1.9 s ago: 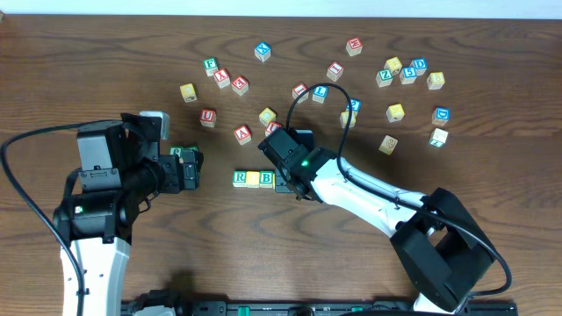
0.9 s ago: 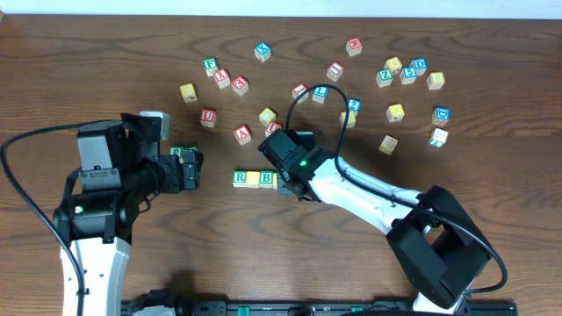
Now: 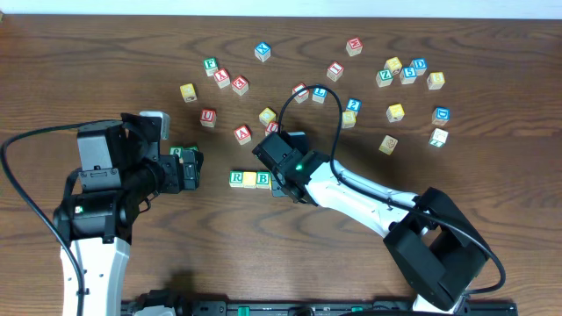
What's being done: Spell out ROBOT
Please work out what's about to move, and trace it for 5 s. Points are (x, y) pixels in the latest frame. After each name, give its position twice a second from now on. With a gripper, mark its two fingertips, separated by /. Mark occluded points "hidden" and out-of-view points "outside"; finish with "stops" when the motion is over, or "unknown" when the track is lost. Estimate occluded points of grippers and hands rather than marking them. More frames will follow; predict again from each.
robot's right gripper: (289, 179)/(296, 178) (289, 179)/(296, 178) (292, 179)/(299, 179) (289, 179)/(302, 178) (289, 179)/(302, 178) (290, 178)/(303, 177) (290, 177)/(302, 176) (290, 176)/(302, 175) (290, 172)/(303, 171) (311, 164)/(312, 164) (318, 184)/(318, 184)

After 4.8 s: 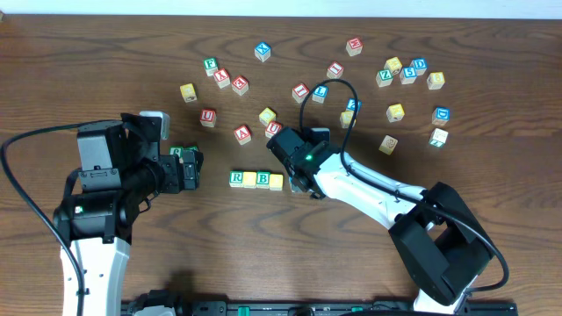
robot's right gripper: (320, 176)/(320, 176) (311, 190)/(311, 190) (308, 185)/(308, 185) (303, 185)/(303, 185) (301, 180)/(301, 180) (300, 179)/(300, 179) (300, 179)/(300, 179) (300, 179)/(300, 179) (300, 179)/(300, 179) (303, 183)/(303, 183) (301, 184)/(301, 184)

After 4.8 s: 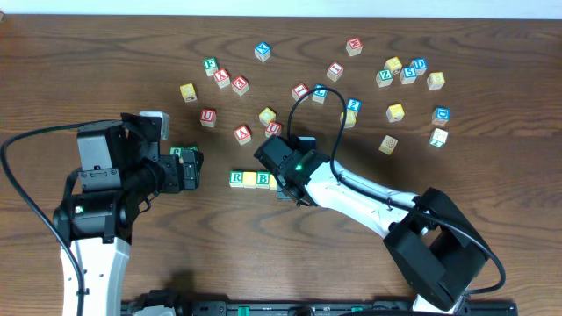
robot's right gripper: (301, 184)/(301, 184) (300, 184)/(300, 184) (301, 184)/(301, 184) (323, 161)/(323, 161) (323, 162)/(323, 162) (287, 185)/(287, 185) (280, 194)/(280, 194) stops

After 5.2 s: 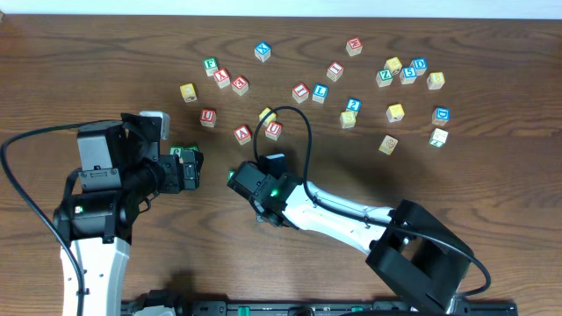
robot's right gripper: (280, 201)/(280, 201) (287, 201)/(287, 201) (291, 196)/(291, 196) (293, 194)/(293, 194) (291, 193)/(291, 193) (291, 192)/(291, 192) (290, 191)/(290, 191) (291, 196)/(291, 196) (312, 193)/(312, 193) (306, 178)/(306, 178) (305, 178)/(305, 178)

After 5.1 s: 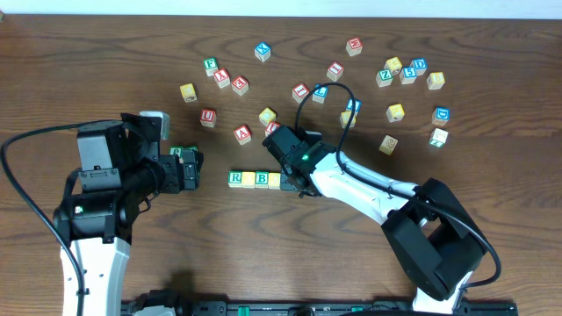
robot's left gripper: (157, 153)/(201, 156) (157, 154)/(201, 157) (157, 153)/(201, 156) (157, 153)/(201, 157) (157, 154)/(201, 157) (157, 154)/(201, 157) (157, 154)/(201, 157) (173, 154)/(189, 155) (196, 183)/(197, 183) (209, 178)/(210, 178) (208, 178)/(210, 179)
robot's right gripper: (303, 178)/(303, 178) (299, 180)/(299, 180) (297, 179)/(297, 179) (319, 180)/(319, 180) (366, 163)/(367, 163) (375, 161)/(375, 161) (380, 164)/(380, 164) (393, 160)/(393, 160) (404, 156)/(404, 156) stops

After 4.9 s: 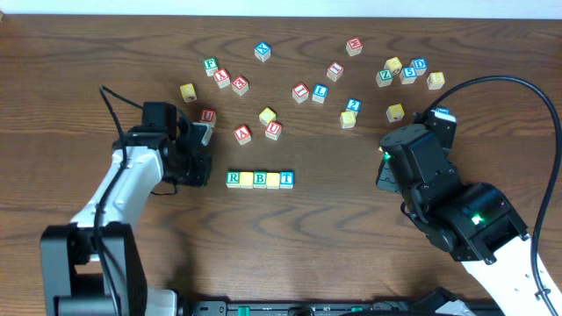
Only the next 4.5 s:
green R block: (233, 179) (233, 179) (233, 179) (234, 179) (235, 179) (247, 181) stops
yellow O block: (247, 180) (247, 180) (247, 180) (248, 180) (249, 180) (259, 181) stops
green B block: (260, 180) (260, 180) (260, 180) (261, 180) (262, 180) (273, 179) stops
yellow O block: (273, 181) (273, 181) (273, 181) (274, 181) (275, 181) (286, 180) stops
blue T block: (287, 180) (287, 180) (287, 180) (288, 180) (289, 180) (299, 179) stops
robot's left gripper: (208, 174)/(209, 174) (208, 175)/(210, 175) (215, 179)/(217, 179) (225, 178)/(226, 178) (226, 178)/(227, 178) (239, 179)/(241, 179) (240, 177)/(241, 177) (239, 173)/(240, 173) (224, 171)/(226, 171) (223, 175)/(224, 175)
robot's right gripper: (404, 155)/(404, 155) (404, 155)/(404, 155) (404, 155)/(404, 155) (403, 156)/(403, 156) (402, 156)/(402, 156) (402, 156)/(402, 156) (402, 157)/(402, 157) (403, 159)/(403, 159) (406, 166)/(406, 166) (406, 166)/(406, 166)

